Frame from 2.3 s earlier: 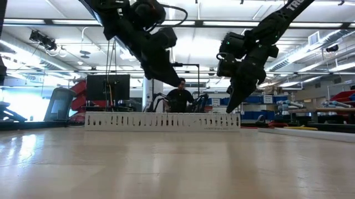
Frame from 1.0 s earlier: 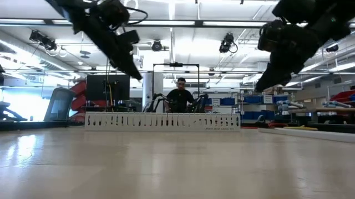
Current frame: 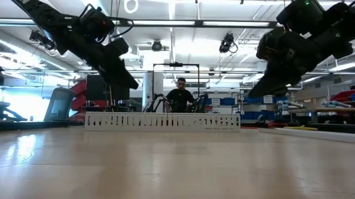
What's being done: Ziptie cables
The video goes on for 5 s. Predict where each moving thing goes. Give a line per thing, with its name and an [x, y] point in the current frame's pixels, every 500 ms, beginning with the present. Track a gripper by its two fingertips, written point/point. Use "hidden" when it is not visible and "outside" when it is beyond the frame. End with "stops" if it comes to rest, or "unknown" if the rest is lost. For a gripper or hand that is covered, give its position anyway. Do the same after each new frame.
white plastic duct cover: [308, 134] [308, 134] [308, 134] [308, 134] [304, 132] [295, 122] [286, 112] [282, 112] [275, 119] [271, 130] [269, 134]
robot's left gripper: [137, 88]/[138, 86] [146, 74]/[145, 71] [146, 73]/[146, 69] [146, 74]/[146, 69] [146, 73]/[146, 69] [148, 71]/[147, 66] [167, 87]/[168, 84] [183, 75]/[183, 81] [188, 68]/[187, 76] [192, 92]/[188, 101] [192, 83]/[190, 93]
robot's right gripper: [249, 93]/[249, 93] [290, 109]/[290, 109] [306, 118]/[307, 118] [303, 131]/[306, 133] [322, 141]/[322, 141] [306, 112]/[306, 112] [250, 99]/[250, 99] [236, 99]/[236, 99] [219, 84]/[219, 84] [226, 88]/[226, 88] [275, 100]/[275, 100]

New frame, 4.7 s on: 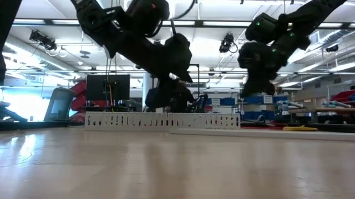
white plastic duct cover: [269, 134] [269, 134] [269, 134] [269, 134] [269, 133] [268, 131] [267, 130] [265, 127] [262, 123] [261, 116] [261, 112]
robot's left gripper: [192, 83]/[189, 92] [194, 82]/[191, 92] [199, 86]/[196, 97] [199, 84]/[195, 96] [199, 84]/[196, 95] [199, 84]/[196, 95] [199, 84]/[196, 96] [202, 109]/[198, 122] [207, 107]/[204, 119] [205, 115]/[205, 117] [205, 116]/[205, 116]
robot's right gripper: [240, 95]/[240, 95] [296, 94]/[296, 94] [323, 98]/[323, 98] [323, 125]/[322, 125] [304, 128]/[303, 127] [317, 139]/[315, 138] [306, 132]/[305, 132] [290, 120]/[290, 120] [278, 110]/[278, 110] [274, 106]/[274, 106] [278, 90]/[278, 90]

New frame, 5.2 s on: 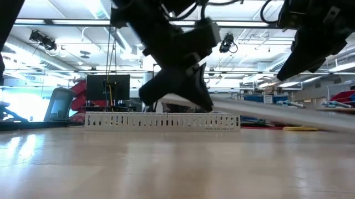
white plastic duct cover: [261, 112] [250, 112] [247, 109] [247, 108] [245, 87] [236, 82] [228, 76] [228, 76] [242, 84] [256, 91] [265, 97]
robot's left gripper: [209, 108]/[209, 108] [205, 105]/[204, 105] [193, 101]/[193, 101] [194, 101]/[193, 101] [205, 88]/[205, 88] [187, 84]/[186, 83] [184, 74]/[184, 73] [186, 72]/[185, 71] [202, 82]/[201, 80] [209, 79]/[208, 77] [208, 85]/[207, 88]
robot's right gripper: [280, 76]/[280, 76] [288, 70]/[287, 71] [337, 74]/[337, 74] outside outside [333, 74]/[332, 73] [312, 68]/[312, 64] [306, 67]/[306, 67] [309, 68]/[309, 68] [306, 74]/[306, 74] [320, 89]/[320, 89]

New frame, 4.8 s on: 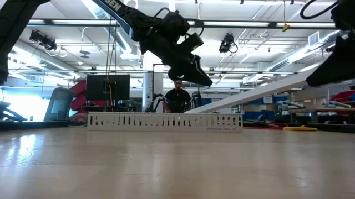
white plastic duct cover: [261, 92] [272, 103] [275, 111] [275, 120] [275, 120] [275, 120] [275, 120] [275, 120] [275, 120] [276, 120] [279, 120]
robot's left gripper: [212, 82]/[211, 84] [198, 76]/[199, 80] [189, 68]/[190, 72] [184, 64]/[185, 68] [160, 64]/[162, 67] [145, 82]/[147, 84] [139, 88]/[140, 90] [138, 91]/[139, 92] [137, 92]/[138, 94] stops
robot's right gripper: [311, 82]/[311, 82] outside outside outside [296, 51]/[299, 56] [217, 64]/[221, 69] [194, 72]/[201, 79] [188, 96]/[198, 98] [194, 105]/[203, 106] [192, 107]/[202, 108] [197, 113]/[207, 111]

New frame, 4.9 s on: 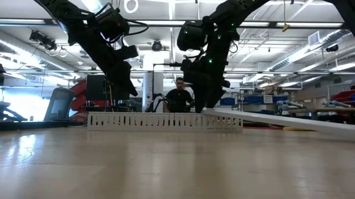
white plastic duct cover: [279, 121] [279, 120] [279, 120] [284, 115] [291, 104] [300, 109] [301, 110] [301, 139] [297, 142] stops
robot's left gripper: [135, 94]/[137, 95] [135, 94]/[137, 95] [136, 94]/[137, 95] [145, 89]/[146, 89] [166, 101]/[167, 100] [194, 105]/[194, 105] [207, 106]/[206, 105] [216, 103]/[216, 105] [224, 110]/[226, 112] [225, 117]/[228, 120] [222, 121]/[222, 123]
robot's right gripper: [197, 113]/[207, 112] [200, 113]/[208, 112] [200, 113]/[207, 112] [207, 107]/[213, 106] [221, 95]/[226, 94] [233, 104]/[240, 103] [250, 107]/[260, 106] [253, 107]/[265, 106] [251, 104]/[262, 105] [254, 102]/[266, 105] [255, 102]/[266, 103]

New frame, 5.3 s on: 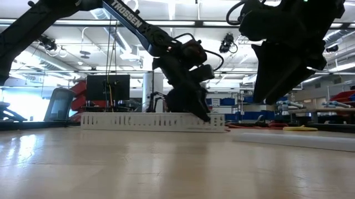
white slotted cable duct: [153, 122] [141, 122] [115, 121] [106, 121] stops
red cable bundle: [247, 127] [238, 127] [227, 126] [222, 126] stops
robot's left gripper: [209, 128]/[205, 129] [193, 128]/[188, 126] [176, 120]/[172, 120] [167, 118]/[163, 119] [167, 118]/[159, 119] [174, 115]/[164, 118] [180, 123]/[170, 127] stops
robot's right gripper: [257, 102]/[267, 103] [252, 99]/[263, 100] [265, 114]/[276, 114] [254, 113]/[265, 113] [248, 111]/[260, 112] [246, 110]/[258, 112] [245, 110]/[256, 112] [243, 111]/[255, 113] [245, 117]/[257, 119] [259, 132]/[277, 136] [272, 155]/[284, 150]

